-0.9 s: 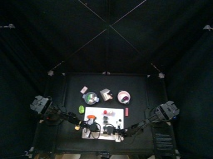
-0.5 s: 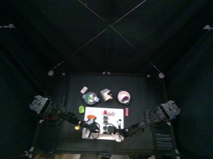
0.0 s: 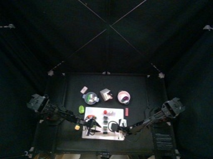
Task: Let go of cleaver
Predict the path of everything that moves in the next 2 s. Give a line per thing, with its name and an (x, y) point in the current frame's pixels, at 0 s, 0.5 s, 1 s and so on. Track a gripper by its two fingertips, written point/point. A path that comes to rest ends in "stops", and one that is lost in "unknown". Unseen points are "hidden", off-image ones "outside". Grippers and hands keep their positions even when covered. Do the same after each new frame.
toy cleaver: (112, 131) (115, 128) (119, 126) (120, 125) (121, 126)
robot's left gripper: (101, 128)/(98, 135) (98, 119)/(96, 126) (95, 115)/(93, 122) stops
robot's right gripper: (115, 130)/(115, 127) (122, 130)/(122, 127) (127, 129)/(127, 128) (126, 130)/(129, 124) (127, 126)/(130, 120)

